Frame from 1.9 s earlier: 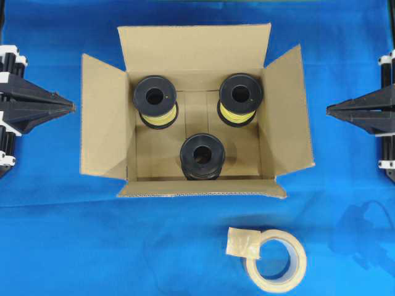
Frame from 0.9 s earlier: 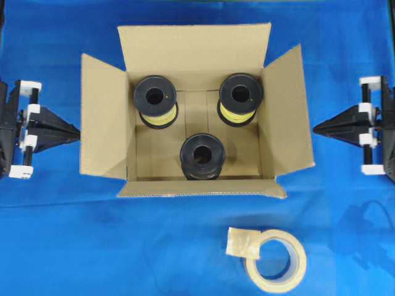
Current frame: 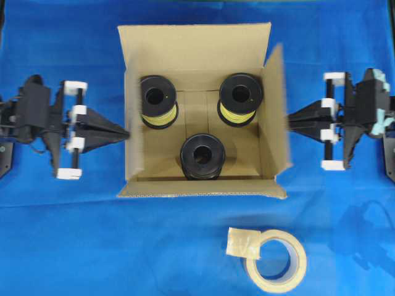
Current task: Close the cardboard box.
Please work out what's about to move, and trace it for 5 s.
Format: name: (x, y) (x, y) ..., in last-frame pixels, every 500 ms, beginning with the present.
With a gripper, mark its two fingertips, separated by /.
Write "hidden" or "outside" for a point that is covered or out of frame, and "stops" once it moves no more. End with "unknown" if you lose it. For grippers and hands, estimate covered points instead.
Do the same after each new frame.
cardboard box: (201, 113) (199, 112) (199, 112) (199, 112) (199, 110) (198, 107) (198, 106) stops
robot's left gripper: (129, 135)/(129, 137) (162, 124)/(162, 127) (167, 126)/(167, 129) (182, 119)/(182, 122) (212, 72)/(213, 74) (220, 65)/(221, 68) (219, 67)/(220, 69) stops
robot's right gripper: (279, 126)/(279, 121) (243, 124)/(243, 119) (233, 128)/(233, 124) (230, 128)/(230, 124) (228, 128)/(228, 124) (228, 129)/(228, 124) (228, 130)/(228, 126) (240, 126)/(241, 121) (290, 227)/(287, 221) (272, 234)/(269, 229) (265, 178)/(264, 172)

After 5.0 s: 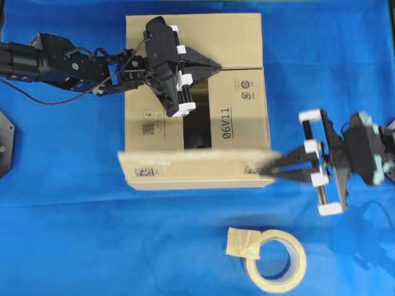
cardboard box: (197, 104) (197, 103) (197, 102) (197, 101) (197, 101) (197, 101) (197, 103) (198, 118) (199, 128) stops
robot's left gripper: (217, 69)/(218, 71) (217, 69)/(218, 72) (216, 69)/(217, 72) (210, 30)/(211, 33) outside outside/(194, 1) (195, 4)/(196, 6) (184, 36)/(185, 39) (165, 81)/(166, 83) (156, 105)/(157, 107) (156, 112)/(156, 114)
robot's right gripper: (265, 180)/(264, 174) (255, 147)/(255, 142) (251, 147)/(251, 142) (251, 147)/(251, 142) (250, 146)/(251, 142) (250, 146)/(250, 142) (250, 145)/(250, 140) (250, 139)/(250, 135) (250, 139)/(250, 134) (250, 139)/(250, 134) (250, 127)/(250, 122)

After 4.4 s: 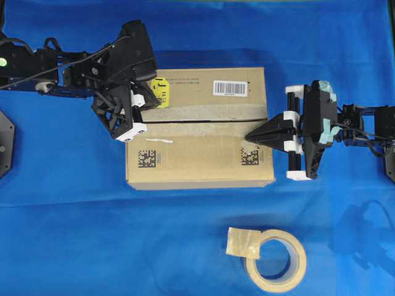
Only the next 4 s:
robot's left gripper: (157, 102)/(158, 105) (155, 111)/(156, 113) (156, 114)/(157, 116) (160, 117)/(161, 119) (144, 122)/(144, 124) stops
robot's right gripper: (250, 139)/(250, 134) (250, 130)/(250, 125) (250, 120)/(251, 116) stops

